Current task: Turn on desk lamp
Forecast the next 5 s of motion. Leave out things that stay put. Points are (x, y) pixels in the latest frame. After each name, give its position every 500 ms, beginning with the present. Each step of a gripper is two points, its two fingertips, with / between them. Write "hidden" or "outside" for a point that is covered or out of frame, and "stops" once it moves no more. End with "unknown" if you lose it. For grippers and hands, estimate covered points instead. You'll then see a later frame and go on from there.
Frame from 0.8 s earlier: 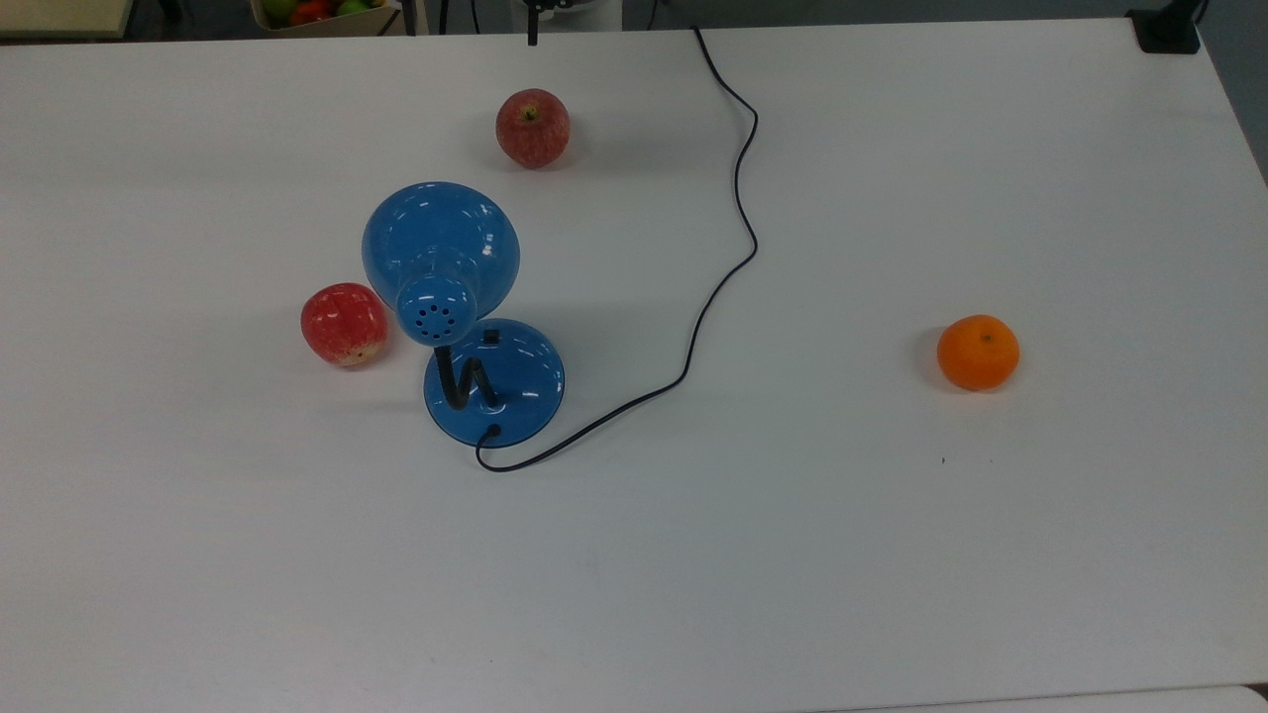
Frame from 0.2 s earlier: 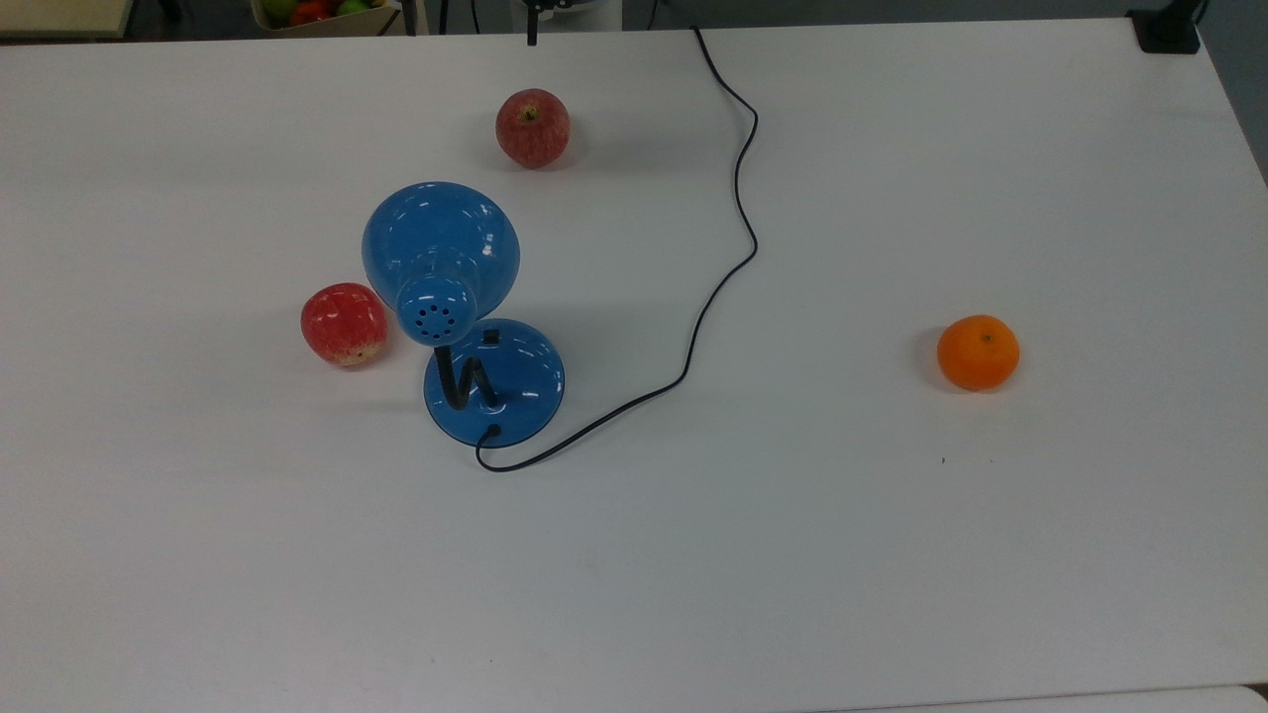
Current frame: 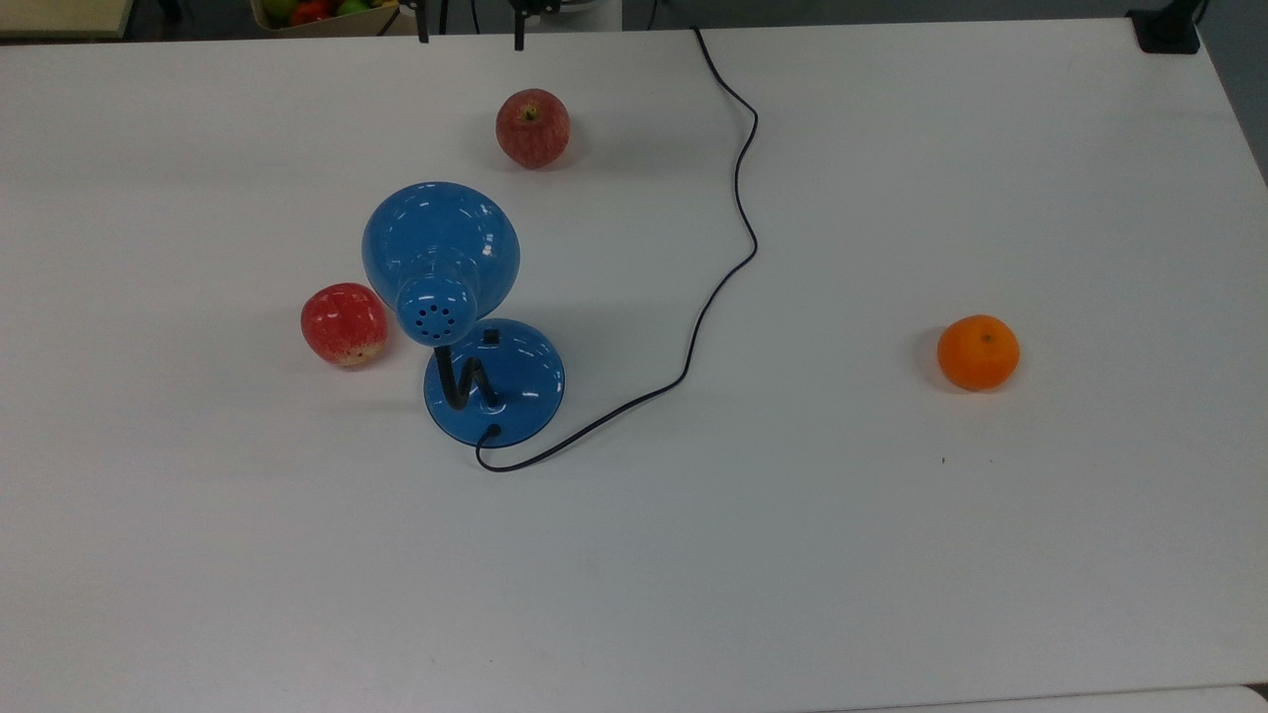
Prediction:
black two-finger gripper: (422, 42)/(519, 49) (464, 51)/(477, 51) (472, 75)/(482, 75) (491, 148)/(501, 148) (497, 232)/(507, 232) (488, 284)/(496, 284) (477, 319)/(485, 319) (475, 330)/(483, 330) (476, 337)/(484, 337) (478, 343)/(485, 343) (479, 347)/(487, 347)

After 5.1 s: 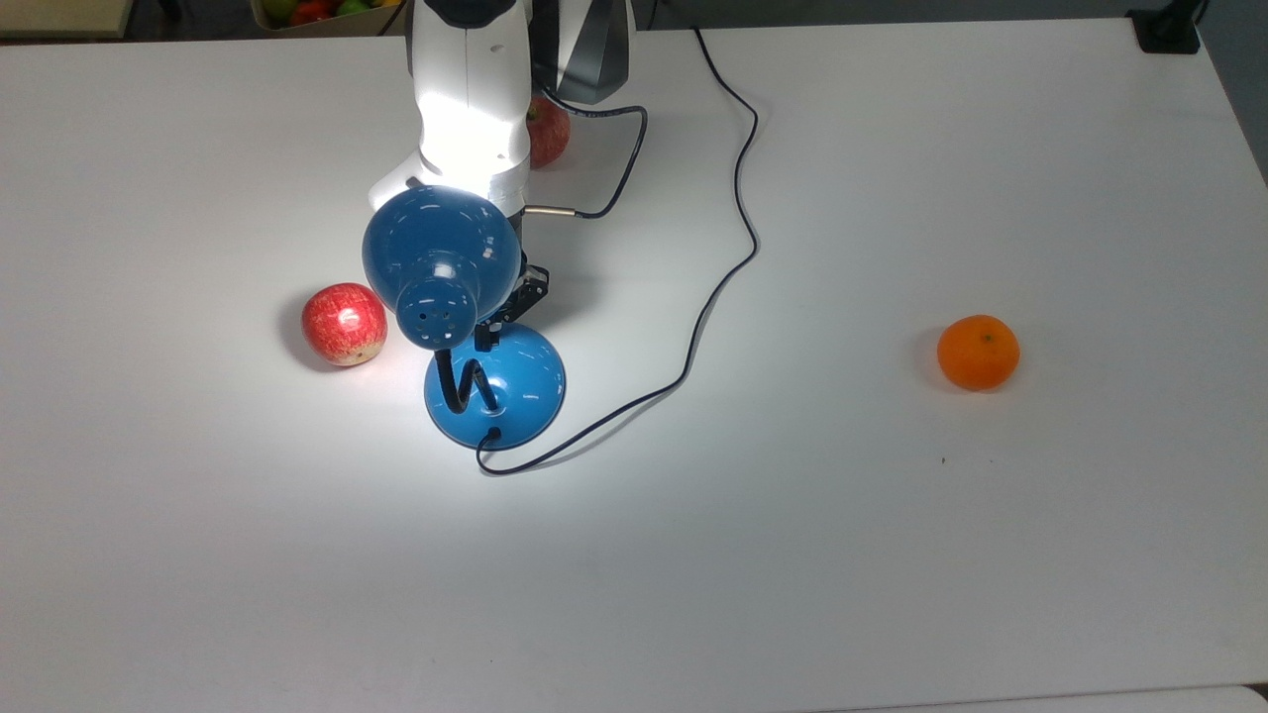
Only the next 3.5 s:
black two-finger gripper: (479, 349)/(487, 349) (479, 350)/(487, 350) (478, 325)/(486, 325) (481, 234)/(490, 234) (481, 133)/(491, 133) (465, 78)/(514, 82) (424, 46)/(540, 58) (418, 40)/(537, 51)

